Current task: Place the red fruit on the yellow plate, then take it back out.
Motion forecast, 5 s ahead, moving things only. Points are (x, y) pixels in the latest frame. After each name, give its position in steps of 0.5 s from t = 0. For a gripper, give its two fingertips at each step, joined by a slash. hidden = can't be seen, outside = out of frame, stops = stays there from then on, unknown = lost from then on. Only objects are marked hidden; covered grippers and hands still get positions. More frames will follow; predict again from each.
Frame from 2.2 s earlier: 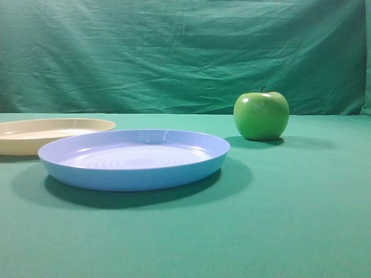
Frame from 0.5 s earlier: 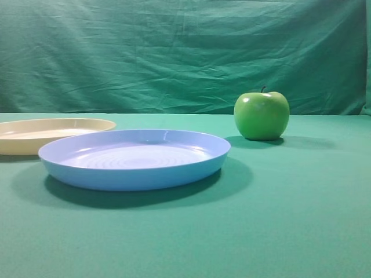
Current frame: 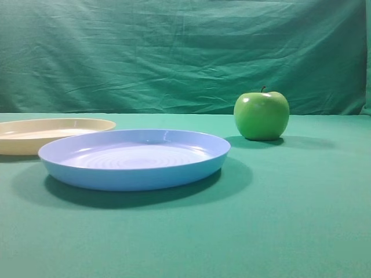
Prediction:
red fruit: hidden hidden hidden hidden hidden (319, 31) (157, 19) (68, 68) (50, 111) (45, 122) (45, 122)
black robot gripper: outside outside outside outside outside (302, 42)/(329, 33) (139, 29)/(169, 20) (51, 78)/(81, 68) (26, 113)/(75, 105) outside outside

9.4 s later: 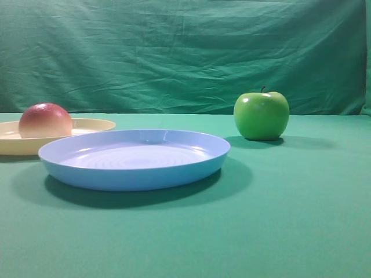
red fruit: (45, 122) (45, 122) (45, 122) (45, 122) (45, 122) (45, 122) (45, 122) (46, 122) (55, 104) (78, 18) hidden
black robot gripper: outside outside outside outside outside (35, 28)/(120, 28) (14, 79)/(75, 88) (11, 125)/(70, 119) (38, 115)/(71, 107) (61, 25)/(93, 20) outside

